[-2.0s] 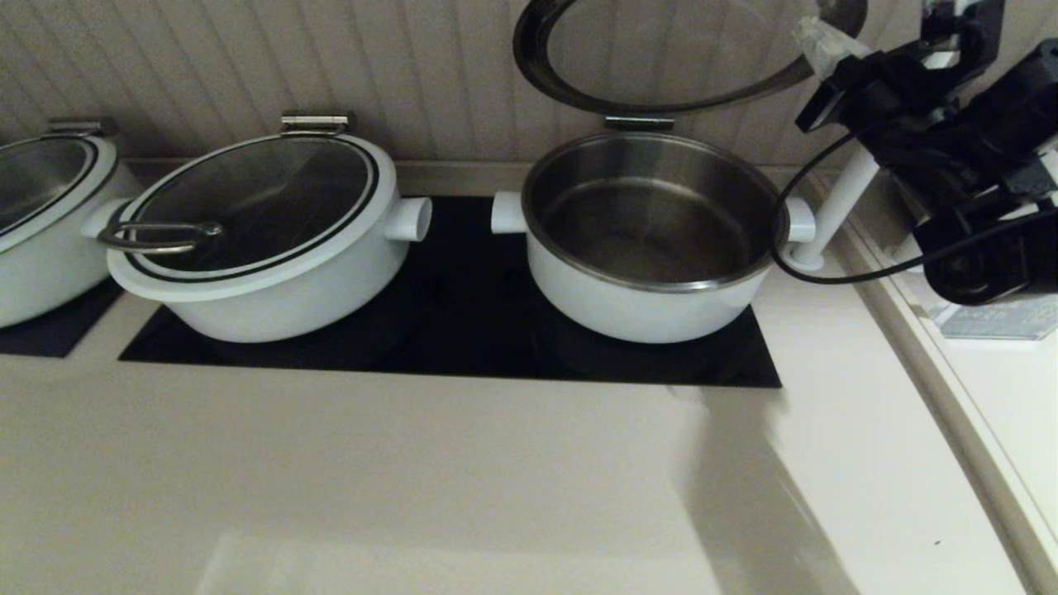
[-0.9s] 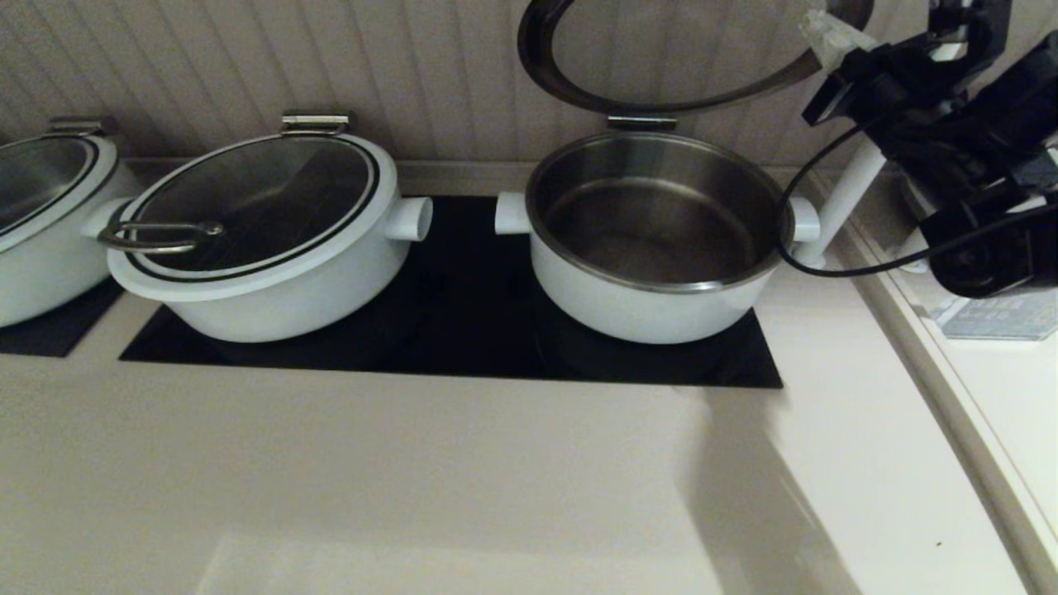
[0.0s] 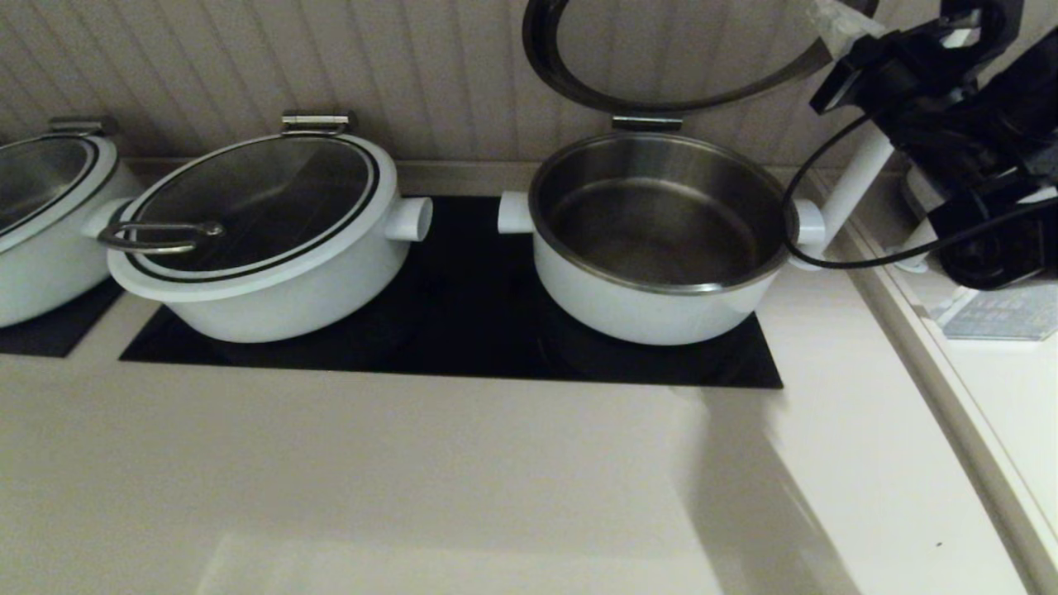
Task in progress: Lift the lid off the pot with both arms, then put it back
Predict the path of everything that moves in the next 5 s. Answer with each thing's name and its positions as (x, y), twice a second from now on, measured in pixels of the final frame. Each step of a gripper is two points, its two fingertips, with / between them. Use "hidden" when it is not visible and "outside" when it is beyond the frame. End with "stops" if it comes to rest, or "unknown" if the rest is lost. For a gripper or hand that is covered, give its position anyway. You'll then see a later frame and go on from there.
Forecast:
robot's right gripper: outside (833, 11)/(837, 10) (836, 25)/(839, 23) (866, 43)/(869, 42) outside outside outside outside outside outside outside

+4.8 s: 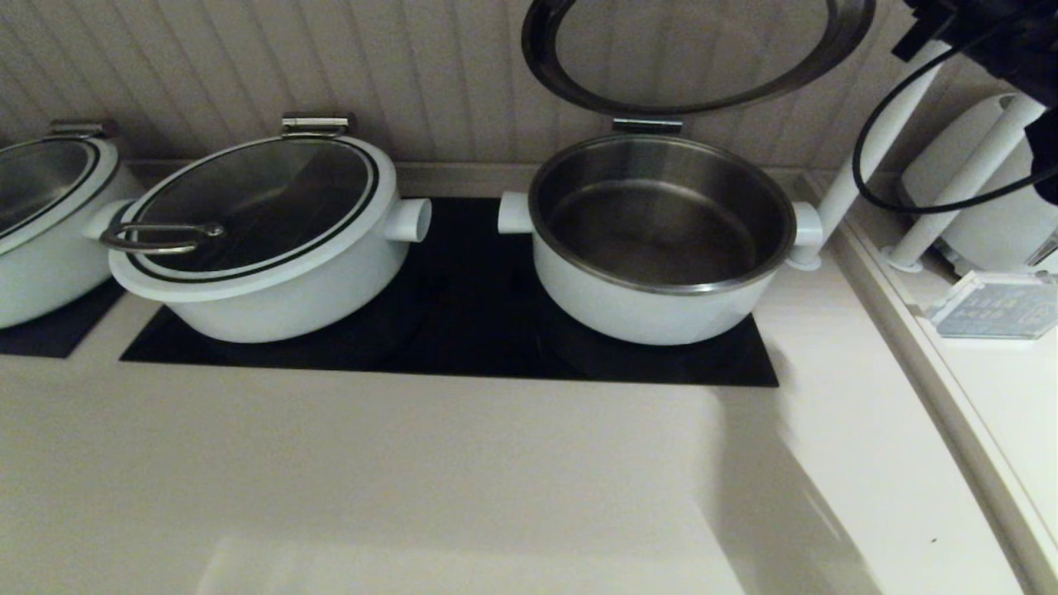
hinged glass pot lid with white rim: (698, 36) (695, 54) (692, 71) (689, 89) (688, 102) (688, 100) (688, 99) (687, 102) (685, 118) (680, 144) (674, 169)
robot's right gripper: outside outside outside (804, 51)/(806, 49) (793, 95)/(795, 93) (796, 96)/(798, 94) (832, 58)/(833, 56) (812, 53)/(813, 51) (795, 89)/(797, 87) (789, 141)/(791, 139) (782, 186)/(783, 184)

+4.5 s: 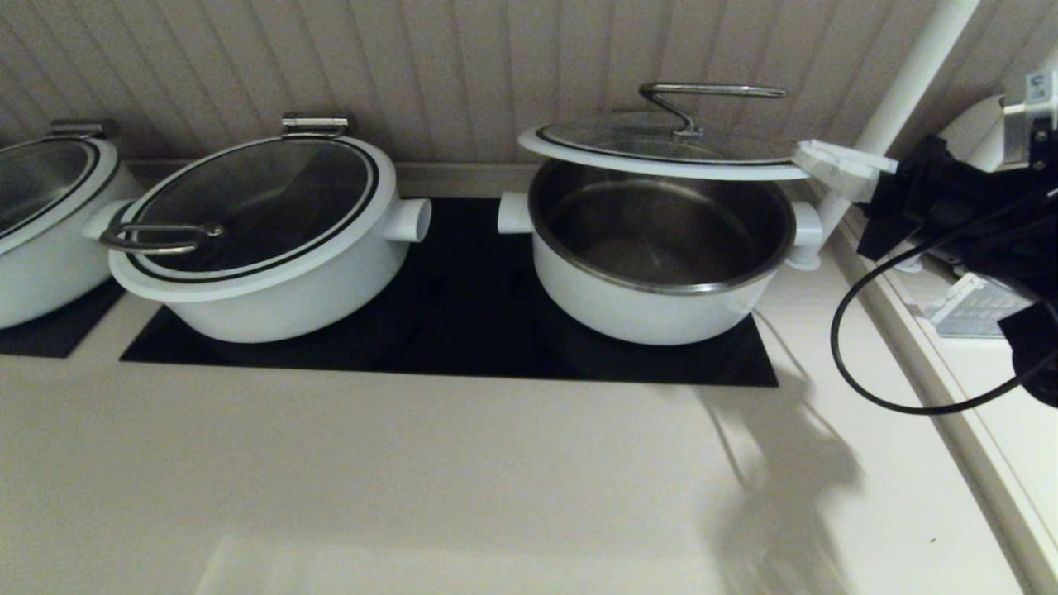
hinged glass pot lid with white rim: (679, 145) (673, 170) (669, 189) (662, 208) stops
robot's right gripper: (789, 144)/(791, 142) (781, 189)/(782, 187) (763, 211)/(764, 209) (741, 252)/(742, 250) (732, 267)/(733, 265) (731, 270)/(732, 268) (740, 265)/(742, 262) (772, 248)/(773, 246) (852, 305)/(855, 302) (958, 402)/(961, 400) (1049, 578)/(1053, 576)

